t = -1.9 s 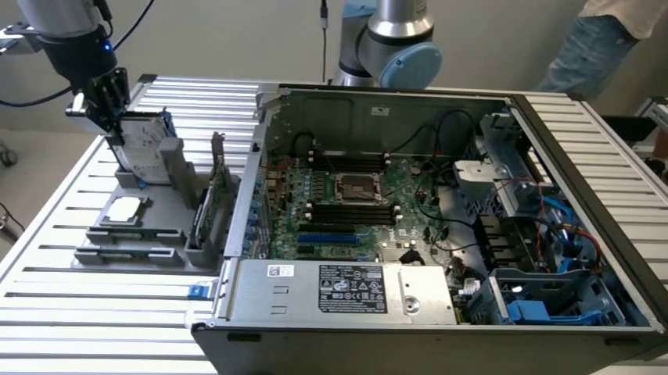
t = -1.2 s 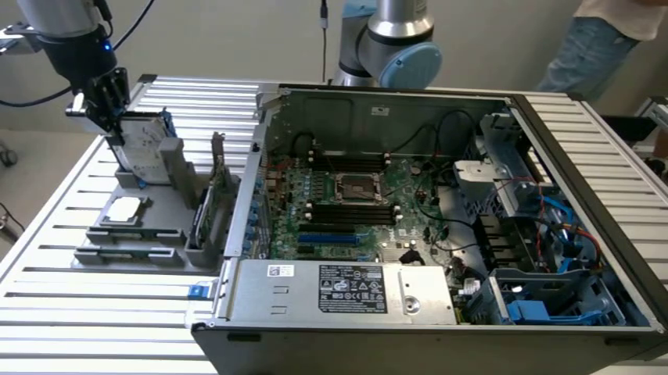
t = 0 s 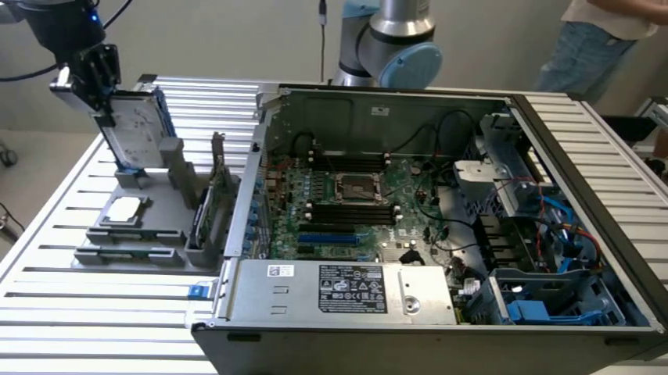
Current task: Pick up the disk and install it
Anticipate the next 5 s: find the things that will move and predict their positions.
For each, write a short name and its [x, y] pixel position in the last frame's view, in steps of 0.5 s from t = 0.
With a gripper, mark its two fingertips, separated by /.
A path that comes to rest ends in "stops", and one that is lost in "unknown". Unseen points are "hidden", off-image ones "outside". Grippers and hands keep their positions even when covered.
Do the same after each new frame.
hard disk in blue caddy: [138, 130] [133, 118] [131, 106] [130, 93] [137, 80] [145, 67] [151, 56] [160, 50] [172, 46] [185, 47] [198, 47]
gripper: [118, 122]/[112, 130] [112, 110]/[106, 118] [106, 97]/[100, 106] [103, 84]/[97, 93] [111, 71]/[104, 79] [120, 57]/[113, 66] [126, 44]/[119, 53] [133, 32]/[126, 40] [145, 27]/[138, 35] [157, 29]/[151, 37] [171, 28]/[165, 36]

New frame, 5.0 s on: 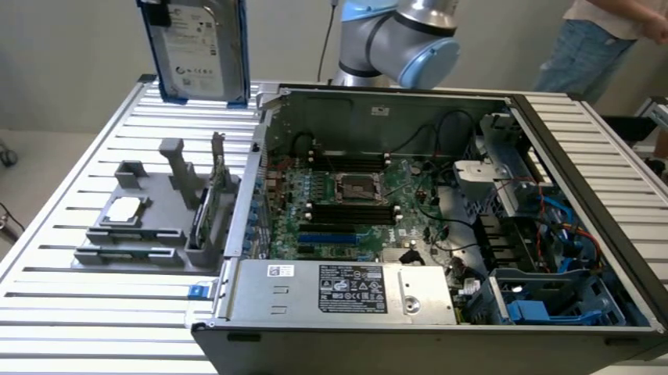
hard disk in blue caddy: [198, 47] [213, 38] [229, 29] [247, 20] [266, 15] [285, 15] [302, 18] [320, 22] [337, 26] [354, 30] [373, 35]
gripper: [171, 28]/[165, 36] [185, 17]/[180, 25] [200, 6]/[195, 14] outside/[212, 2] outside outside outside outside outside/[308, 4] outside/[320, 6] outside/[340, 10]

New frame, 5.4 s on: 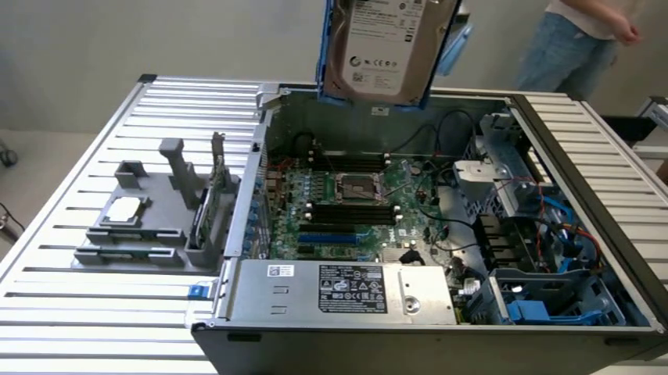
hard disk in blue caddy: [387, 40] [405, 49] [423, 58] [441, 67] [461, 75] [482, 82] [502, 89] [523, 97] [536, 101] stops
gripper: [354, 7]/[356, 17] [366, 22]/[369, 33] [380, 36]/[384, 48] [401, 47]/[406, 59] [422, 55]/[428, 68] [448, 60]/[456, 73] [468, 67]/[477, 81] [482, 78]/[491, 93] [493, 87]/[504, 103] stops

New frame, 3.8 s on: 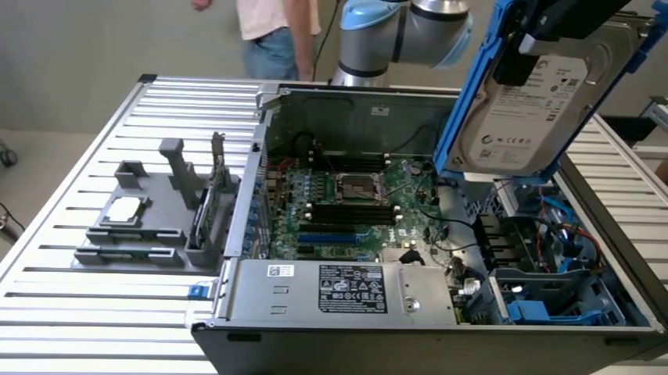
hard disk in blue caddy: [535, 101] [536, 102] [536, 102] [537, 103] [537, 103] [544, 107] [553, 111] [566, 119] [581, 133] [585, 154] [588, 170]
gripper: [490, 85]/[501, 101] [493, 87]/[504, 103] [493, 87]/[504, 103] [493, 87]/[504, 103] [493, 87]/[504, 103] [493, 87]/[504, 103] [501, 90]/[512, 107] [522, 99]/[535, 117] [538, 112]/[552, 131] [545, 131]/[559, 151] [549, 149]/[564, 170]

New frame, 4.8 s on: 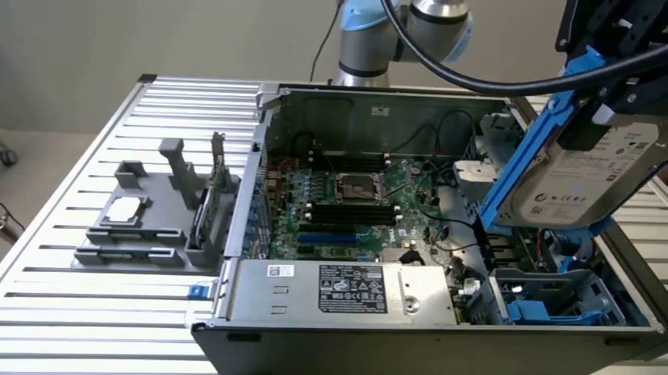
hard disk in blue caddy: [588, 166] [589, 177] [590, 188] [591, 199] [592, 210] [594, 220] [595, 229] [591, 237] [587, 243] stops
gripper: [547, 143]/[562, 163] [552, 158]/[567, 179] [552, 169]/[566, 191] [553, 179]/[566, 201] [560, 188]/[573, 209] [565, 196]/[578, 218] [569, 204]/[581, 226] [564, 211]/[576, 232] [561, 217]/[573, 238] stops

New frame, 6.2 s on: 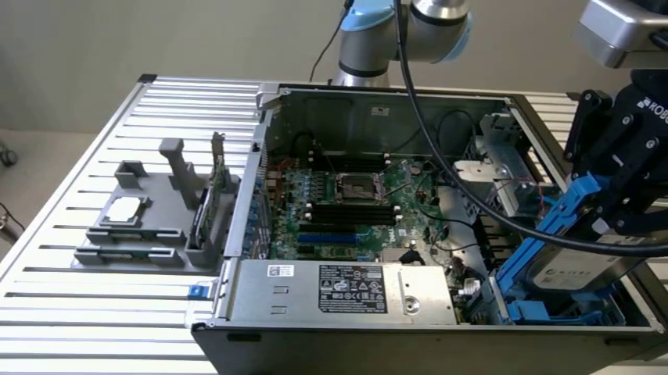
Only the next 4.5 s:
hard disk in blue caddy: [581, 252] [581, 253] [579, 254] [577, 257] [575, 258] [572, 260] [569, 263] [569, 264] [562, 271] [546, 291]
gripper: [556, 227]/[568, 248] [555, 227]/[567, 249] [556, 229]/[567, 250] [551, 232]/[562, 253] [548, 233]/[559, 254] [546, 237]/[557, 258] [544, 240]/[555, 260] [543, 240]/[554, 261] [542, 239]/[553, 262] [537, 235]/[555, 268]

